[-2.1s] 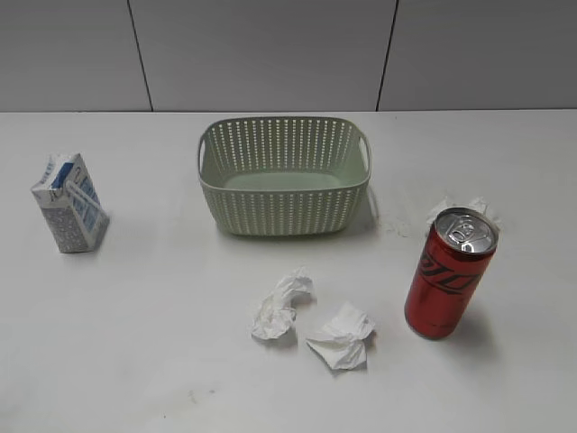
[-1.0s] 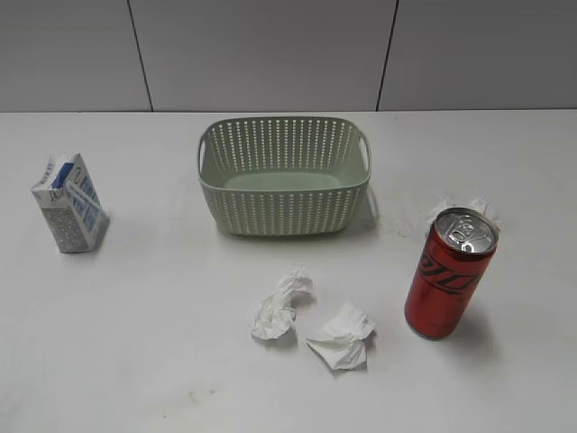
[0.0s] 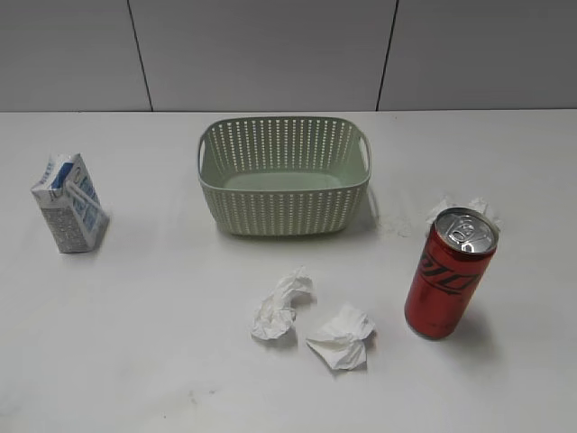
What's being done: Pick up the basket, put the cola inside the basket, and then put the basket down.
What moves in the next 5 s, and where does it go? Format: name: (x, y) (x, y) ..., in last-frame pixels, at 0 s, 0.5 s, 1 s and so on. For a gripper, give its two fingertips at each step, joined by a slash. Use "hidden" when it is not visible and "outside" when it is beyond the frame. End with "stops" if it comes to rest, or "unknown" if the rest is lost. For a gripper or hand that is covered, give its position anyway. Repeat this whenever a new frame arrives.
green perforated plastic basket: (284, 176) (284, 176) (284, 176) (284, 176) (284, 176) (284, 176) (276, 178) (259, 179) (240, 246) (240, 253) (232, 264)
robot's left gripper: outside outside outside/(22, 11) (164, 101)/(210, 97) (181, 161)/(223, 161) (196, 179)/(214, 179) (201, 173)/(201, 173) (167, 173)/(167, 173) (138, 261)/(138, 261) (146, 257)/(146, 257) (139, 265)/(139, 265)
robot's right gripper: outside outside outside outside outside outside outside outside outside outside (518, 177)/outside

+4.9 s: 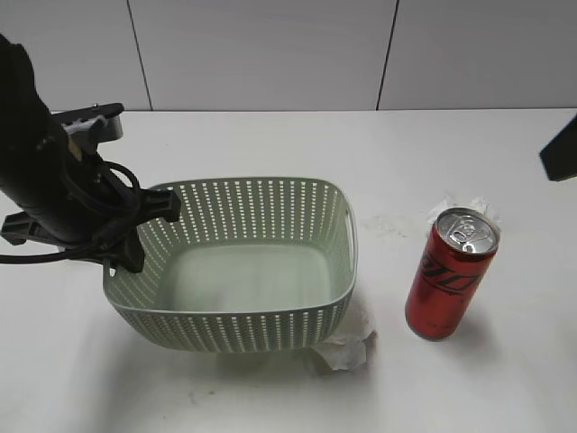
green perforated plastic basket: (233, 264) (231, 265) (231, 265) (231, 265) (231, 265) (231, 264) (231, 263) (231, 261) (229, 267) (227, 276) (227, 284)
red cola can: (450, 273) (450, 273) (450, 273) (450, 273) (454, 267) (413, 256) (358, 244) (303, 232) (283, 236) (276, 246) (275, 253)
robot's left gripper: (139, 266)/(139, 266) (138, 265)/(138, 265) (138, 265)/(138, 265) (138, 265)/(138, 265) (138, 265)/(138, 265) (140, 261)/(140, 261) (144, 255)/(144, 255) (140, 257)/(140, 257) (135, 262)/(135, 262) (133, 270)/(133, 270) (132, 280)/(132, 280)
robot's right gripper: (562, 167)/outside (427, 216)/(497, 202) (428, 223)/(496, 208) (429, 264)/(494, 249) (433, 265)/(487, 253) (414, 122)/(471, 113) (282, 142)/(338, 121) (267, 219)/(312, 191) (233, 225)/(288, 192) (250, 96)/(310, 71) (519, 63)/outside

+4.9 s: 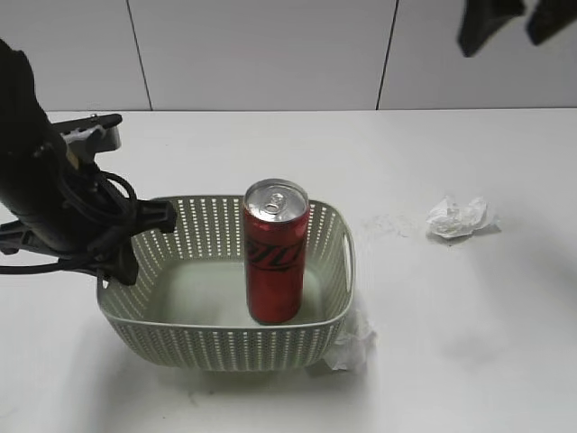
green perforated plastic basket: (227, 282) (224, 291) (224, 291) (235, 253) (248, 224) (264, 208) (280, 192) (283, 188) stops
red cola can: (275, 252) (272, 259) (272, 261) (284, 221) (294, 192) (302, 178) (310, 164) stops
robot's left gripper: (134, 277)/(134, 277) (129, 286)/(129, 286) (129, 286)/(129, 286) (130, 285)/(130, 285) (148, 182)/(148, 182) (179, 150)/(179, 150) (203, 189)/(203, 189) (197, 186)/(227, 180) (150, 134)/(203, 123) (15, 15)/(69, 7) outside/(5, 3)
robot's right gripper: (477, 49)/(538, 40) outside outside outside outside outside stops

